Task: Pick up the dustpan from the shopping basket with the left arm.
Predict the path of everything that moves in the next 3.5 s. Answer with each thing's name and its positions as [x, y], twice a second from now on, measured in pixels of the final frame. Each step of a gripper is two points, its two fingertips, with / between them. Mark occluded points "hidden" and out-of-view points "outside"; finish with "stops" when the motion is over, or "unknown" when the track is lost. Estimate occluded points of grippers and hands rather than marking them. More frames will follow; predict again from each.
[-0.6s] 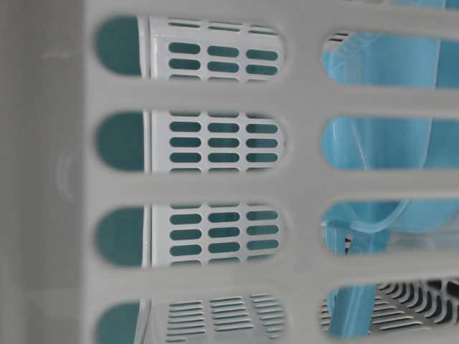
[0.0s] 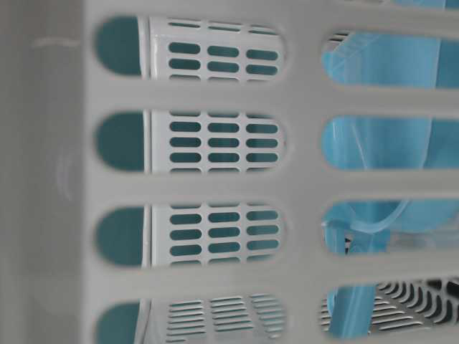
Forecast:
black robot gripper: outside outside outside [308, 251]/[288, 232] [380, 278]/[348, 254] outside outside outside

